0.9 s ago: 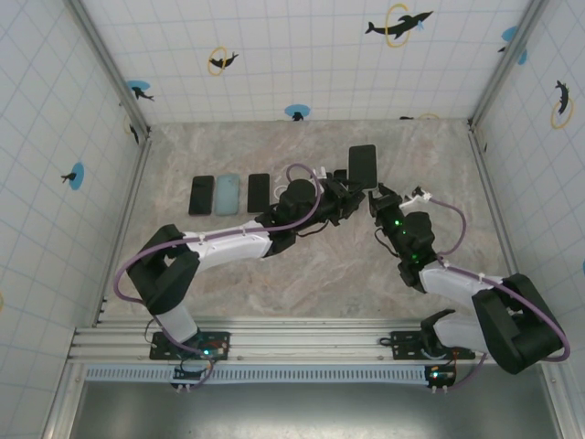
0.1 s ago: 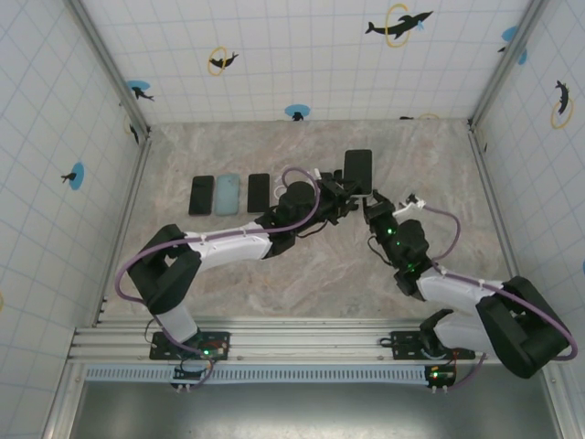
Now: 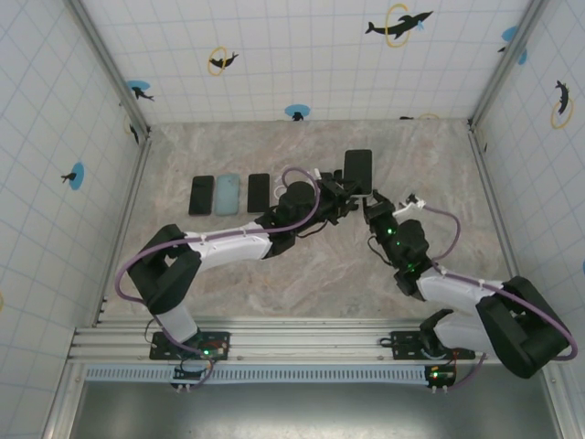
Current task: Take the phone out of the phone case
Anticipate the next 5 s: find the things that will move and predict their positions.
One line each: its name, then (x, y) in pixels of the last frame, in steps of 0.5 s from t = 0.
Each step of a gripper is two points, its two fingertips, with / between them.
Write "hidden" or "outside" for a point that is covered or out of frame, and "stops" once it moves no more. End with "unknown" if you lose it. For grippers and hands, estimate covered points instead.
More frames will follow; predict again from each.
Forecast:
black smartphone: (358, 172) (363, 170) (367, 168) (372, 169) (380, 177) (381, 185) (386, 185) (388, 186) (387, 189) (387, 192) (387, 194)
clear phone case with white ring: (358, 175) (377, 177) (396, 180) (412, 180) (429, 177) (433, 178) (433, 180) (430, 182) (429, 184) stops
robot's left gripper: (359, 191)/(360, 181) (362, 178)/(362, 176) (367, 171)/(367, 169) (374, 175)/(374, 173) (384, 181)/(385, 179) (384, 191)/(384, 190) (388, 190)/(389, 188) (390, 194)/(392, 186) (391, 203)/(393, 193) (391, 211)/(394, 197) (393, 216)/(396, 201)
robot's right gripper: (364, 186)/(364, 188) (366, 191)/(366, 192) (382, 189)/(382, 191) (417, 184)/(418, 186) (437, 183)/(438, 185) (437, 184)/(438, 186) (437, 185)/(439, 187) (434, 187)/(436, 189) stops

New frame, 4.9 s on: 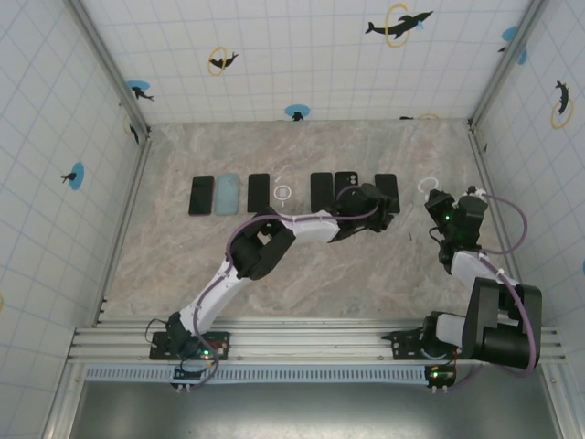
clear phone case with white ring: (428, 186) (425, 190) (416, 186) (411, 188) (411, 191) stops
robot's left gripper: (393, 216)/(396, 201) (391, 214)/(396, 199) (370, 178)/(379, 160) (344, 184)/(354, 166) (345, 183)/(355, 164) (346, 180)/(355, 161) (344, 180)/(354, 160) (324, 179)/(342, 165) (250, 174)/(277, 176) (205, 220)/(232, 220) (194, 216)/(222, 215)
robot's right gripper: (432, 190)/(433, 192) (430, 194)/(431, 196) (419, 186)/(421, 188) (418, 190)/(419, 192) (417, 195)/(420, 199) (416, 199)/(423, 206) (418, 197)/(428, 205) (415, 178)/(430, 184) (396, 189)/(422, 188) (404, 221)/(433, 224) (404, 226)/(433, 229)

